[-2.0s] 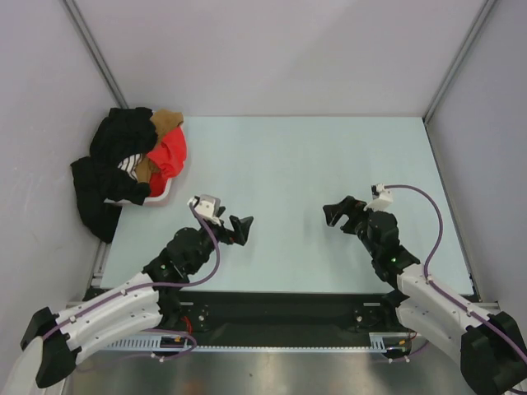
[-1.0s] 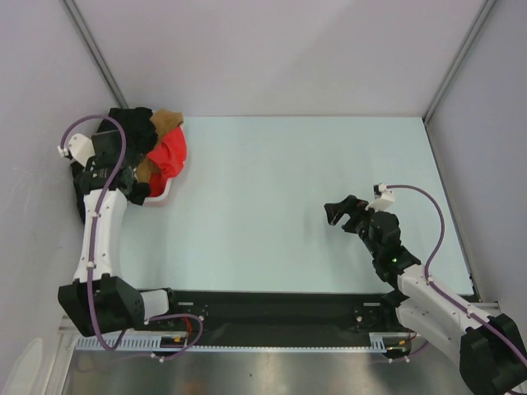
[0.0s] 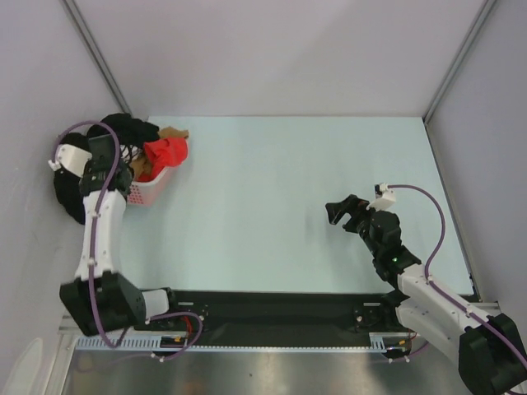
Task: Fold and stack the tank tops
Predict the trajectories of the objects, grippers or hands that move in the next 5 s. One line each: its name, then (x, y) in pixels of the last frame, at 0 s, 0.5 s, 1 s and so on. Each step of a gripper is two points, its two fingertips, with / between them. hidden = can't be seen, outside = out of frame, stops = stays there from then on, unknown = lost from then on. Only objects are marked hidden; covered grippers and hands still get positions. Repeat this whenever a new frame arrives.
large black tank top: (115, 142) (132, 148) (137, 148) (136, 146) (136, 146) (134, 148) stops
small black tank top: (86, 181) (107, 197) (112, 199) (115, 194) (115, 193) (122, 191) (145, 196) (177, 205) (197, 174) (198, 177) (269, 188)
white laundry basket: (137, 161) (149, 169) (151, 169) (151, 165) stops
red garment: (165, 155) (177, 168) (179, 169) (178, 164) stops
brown garment: (155, 148) (166, 151) (167, 150) (164, 147) stops
black and white striped garment: (130, 155) (143, 172) (146, 175) (145, 172) (145, 172) (145, 172) (145, 172) hidden hidden hidden (145, 172)
robot's left gripper: (109, 180)/(110, 178) (120, 194)/(121, 192) (130, 209)/(133, 199) (122, 213)/(129, 189) (125, 202)/(128, 196) (111, 181)/(111, 181) (103, 171)/(103, 171) (175, 145)/(175, 145) (169, 144)/(169, 143) (192, 140)/(193, 140) (287, 164)/(294, 163)

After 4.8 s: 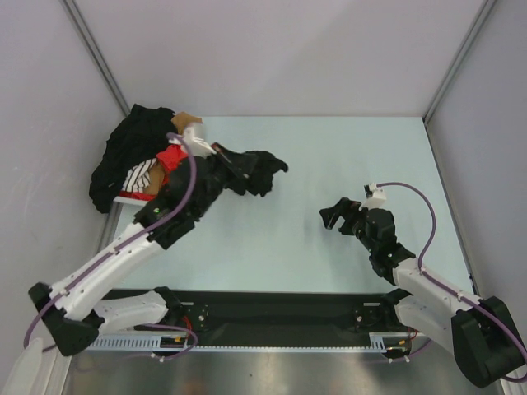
large black tank top: (132, 151) (132, 151) (132, 151) (132, 151) (132, 149) (132, 147) (133, 142) (125, 145) (117, 150) (98, 184) (85, 296)
small black tank top: (255, 171) (289, 214) (302, 231) (298, 234) (297, 214) (313, 220) (327, 212) (340, 212) (352, 213) (374, 212) (352, 187)
robot's left gripper: (253, 156)/(254, 156) (294, 151)/(294, 151) (180, 150)/(209, 134) (128, 168)/(152, 147) (113, 158)/(133, 135) (133, 137)/(133, 136) (132, 130)/(132, 130) (118, 133)/(118, 133) (62, 109)/(62, 109) (12, 85)/(12, 85) outside
robot's right gripper: (322, 210)/(343, 213) (322, 209)/(344, 213) (312, 210)/(335, 214) (300, 220)/(300, 220) (290, 169)/(291, 169) (307, 184)/(308, 183) (324, 176)/(325, 175) (328, 177)/(329, 177) (338, 172)/(339, 172) (388, 171)/(389, 171) (378, 157)/(379, 157)

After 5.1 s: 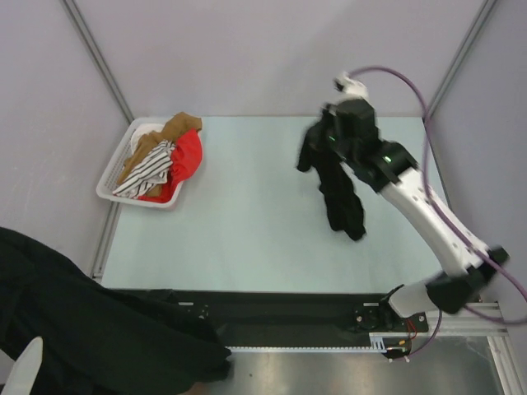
large black tank top: (86, 329) (105, 260) (186, 202) (248, 194) (282, 225) stops
small black tank top: (334, 177) (164, 165) (163, 168) (163, 169) (163, 169) (163, 169) (164, 166) (167, 152) (157, 157) (152, 161) (152, 161)
robot's left gripper: outside (11, 130)/(11, 130) (150, 80)/(150, 80) (293, 107)/(293, 107) (316, 150)/(346, 148) (222, 172)/(248, 168) (222, 176)/(230, 175) (195, 121)/(195, 121) (109, 128)/(135, 108) (172, 155)/(202, 144) (180, 195)/(208, 187)
robot's right gripper: (311, 131)/(312, 131) (258, 81)/(282, 83) (307, 152)/(330, 153) (330, 160)/(354, 163) (368, 164)/(394, 174) (358, 173)/(384, 181) (358, 175)/(383, 183) (354, 177)/(378, 184) (345, 181)/(369, 187) (309, 188)/(327, 190) (280, 189)/(292, 186)

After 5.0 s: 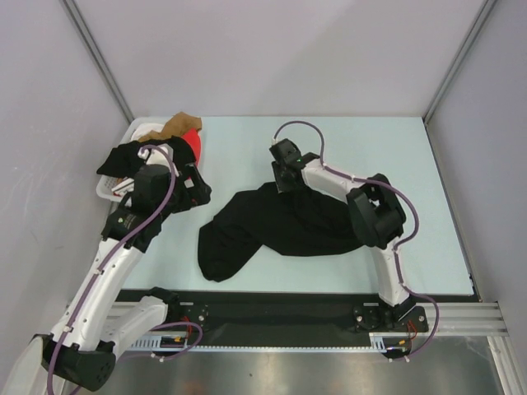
large black tank top: (282, 225) (290, 214) (303, 215) (306, 214) (307, 214) (307, 214) (307, 213) (310, 171) (264, 175) (301, 222) (290, 245)
robot's left gripper: (180, 195)/(208, 188) (191, 206)/(218, 200) (206, 213)/(231, 208) (224, 226)/(248, 226) (215, 245)/(239, 242) (196, 264)/(208, 257) (206, 260)/(206, 260) (148, 132)/(148, 132) (75, 149)/(75, 149) (139, 128)/(139, 128) (188, 156)/(188, 156)
robot's right gripper: (283, 189)/(290, 187) (325, 145)/(325, 145) (365, 141)/(365, 141) (394, 145)/(394, 145) (401, 148)/(401, 148) (400, 149)/(400, 149) (402, 148)/(402, 148) (436, 84)/(436, 84) (500, 98)/(500, 98) (465, 105)/(465, 105) (393, 170)/(393, 170)

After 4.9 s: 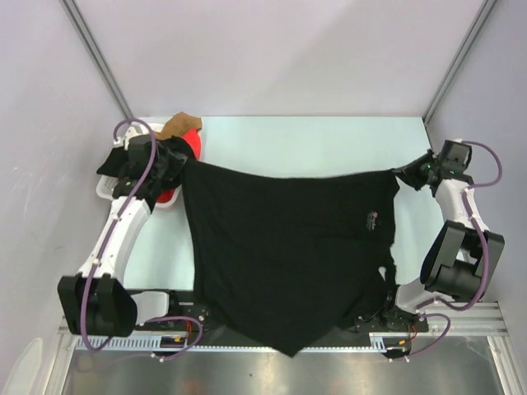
robot's left gripper: (184, 157)/(184, 157) (195, 152)/(195, 152) (218, 137)/(223, 133) (206, 151)/(228, 138) (208, 163)/(234, 154) (206, 193)/(231, 186) (205, 197)/(230, 190) (211, 208)/(229, 204) (211, 219)/(221, 216) (216, 218)/(216, 218) (211, 211)/(211, 211)
robot's right gripper: (395, 172)/(395, 172) (398, 175)/(398, 175) (405, 160)/(413, 175) (364, 171)/(373, 177) (353, 206)/(364, 210) (356, 207)/(360, 208) (358, 208)/(359, 208) (360, 202)/(360, 202) (359, 203)/(359, 203) (360, 203)/(360, 203) (364, 193)/(364, 193)

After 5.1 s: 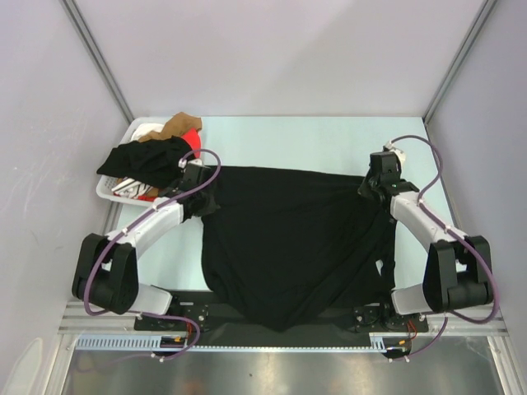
large black tank top: (295, 240) (295, 240) (295, 240) (303, 231) (303, 193) (278, 221) (290, 214) (287, 150) (275, 128) (294, 189) (300, 220)
robot's left gripper: (212, 208)/(212, 208) (211, 210)/(214, 209) (212, 208)/(212, 208) (203, 178)/(203, 178) (126, 122)/(126, 122) (38, 163)/(38, 163) (120, 82)/(120, 82) (127, 38)/(127, 38) (23, 87)/(23, 87) (53, 69)/(53, 69) (208, 101)/(208, 101)
robot's right gripper: (366, 189)/(366, 189) (368, 189)/(368, 189) (366, 191)/(366, 191) (388, 159)/(388, 159) (447, 105)/(447, 105) outside (465, 78)/(465, 78) (457, 31)/(457, 31) outside (507, 54)/(507, 54) (409, 115)/(409, 115)

